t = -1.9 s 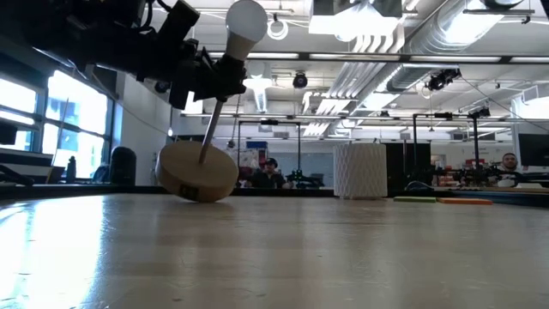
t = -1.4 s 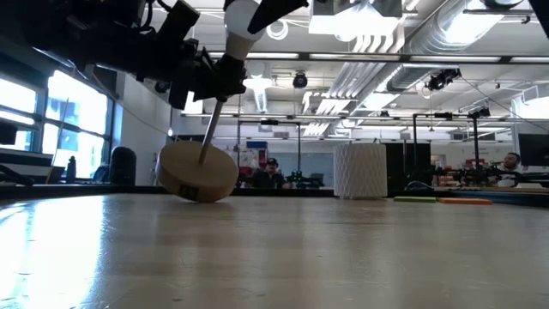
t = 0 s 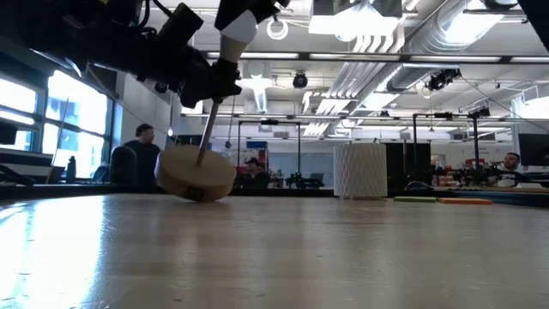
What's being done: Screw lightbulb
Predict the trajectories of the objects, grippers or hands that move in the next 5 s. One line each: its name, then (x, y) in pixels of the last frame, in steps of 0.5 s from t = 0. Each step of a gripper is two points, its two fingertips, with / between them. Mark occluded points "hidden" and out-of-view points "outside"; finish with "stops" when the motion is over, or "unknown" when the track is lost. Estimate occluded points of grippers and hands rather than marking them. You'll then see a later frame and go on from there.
robot's right gripper: (216, 25)/(234, 32) (238, 7)/outside (243, 44)/(226, 27) (222, 29)/(235, 30) (215, 33)/(233, 40) (211, 2)/(221, 10) (249, 28)/(227, 10) (229, 37)/(229, 32) (213, 15)/(229, 21) (219, 19)/(229, 22) (211, 9)/(226, 15)

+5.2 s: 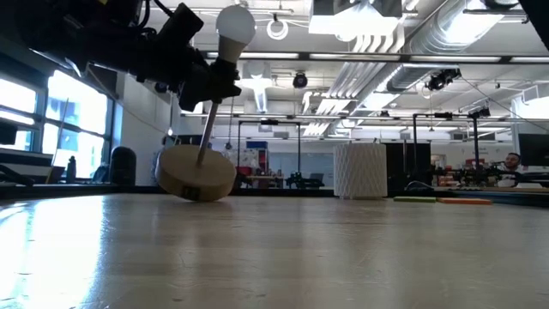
lamp with round wooden base: (202, 146) (205, 145) (203, 146) (203, 146) (205, 145) (201, 145) (192, 146) (189, 146) stops
robot's right gripper: outside (251, 26)/(230, 12) (221, 16)/(233, 20) outside (245, 10)/outside (239, 20)/(231, 16) (231, 18)/(248, 26) (248, 13)/(264, 26) (243, 22)/(259, 41) (244, 25)/(256, 42) (232, 23)/(247, 39)

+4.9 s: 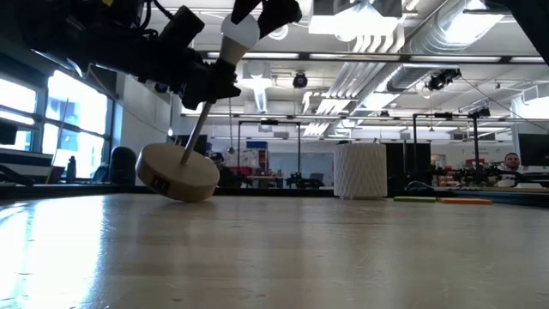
white lightbulb: (238, 35) (240, 31) (234, 16) (240, 24) (245, 33) (246, 33) (238, 15) (242, 21) (246, 28) (250, 34) (252, 33)
lamp with round wooden base: (187, 147) (191, 145) (202, 142) (194, 142) (186, 142) (179, 142) (191, 138) (186, 139) (182, 140) (177, 142) (174, 141)
robot's left gripper: (234, 87)/(239, 93) (239, 85)/(243, 92) (247, 80)/(248, 85) (246, 88)/(247, 93) (245, 89)/(247, 94) (245, 89)/(246, 94) (248, 83)/(248, 87) (245, 90)/(247, 94) (245, 90)/(246, 95) (244, 91)/(246, 96) (248, 86)/(249, 89)
robot's right gripper: (234, 25)/(251, 42) (240, 26)/(238, 26) (243, 4)/outside outside (240, 15)/(264, 28) (246, 34)/(243, 32) (246, 7)/outside outside outside/(264, 14) (242, 23)/(255, 34) (260, 17)/(239, 4)

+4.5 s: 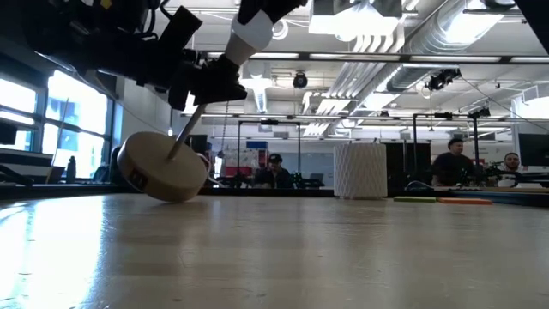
robot's right gripper: (242, 23)/(255, 34) (260, 17)/(239, 4) outside outside (308, 62)/(315, 57) (292, 76)/(318, 86) (248, 19)/(276, 40) (245, 21)/(263, 37) (259, 25)/(247, 9) outside (257, 10)/(286, 39)

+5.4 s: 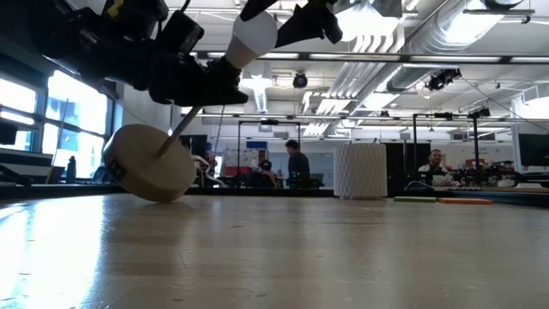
white lightbulb: (252, 38) (252, 29) (243, 21) (235, 18) (235, 18) (234, 17) (228, 14) (222, 11) (218, 10) (217, 10) (224, 8)
lamp with round wooden base: (167, 139) (172, 132) (186, 136) (193, 140) (192, 140) (193, 141) (197, 140) stops
robot's right gripper: (242, 19)/(264, 46) (251, 21)/(250, 20) (255, 16)/(249, 9) outside outside/(259, 15) outside/(243, 11) (236, 2)/outside outside outside outside outside

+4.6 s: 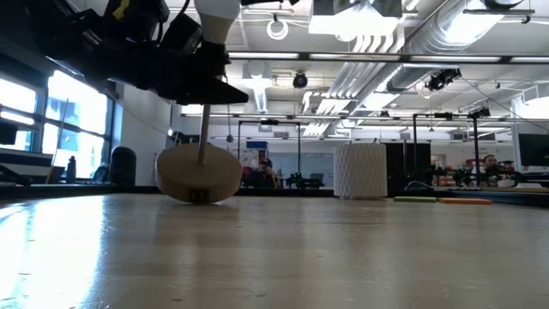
white lightbulb: (217, 10) (226, 8) (234, 5) (233, 5) (232, 4) (224, 4) (218, 6) (228, 17) (242, 25) (248, 19) (248, 12)
robot's left gripper: (248, 100)/(247, 99) (247, 99)/(244, 99) (242, 105)/(241, 105) (240, 103)/(235, 102) (230, 72)/(225, 69) (229, 75)/(226, 74) (224, 86)/(224, 88) (222, 92)/(223, 96) (228, 102)/(228, 106) (232, 101)/(231, 104) (233, 100)/(231, 102)
robot's right gripper: outside/(225, 4) outside outside outside outside outside outside outside (223, 13)/(242, 26) (239, 23)/(235, 14) outside

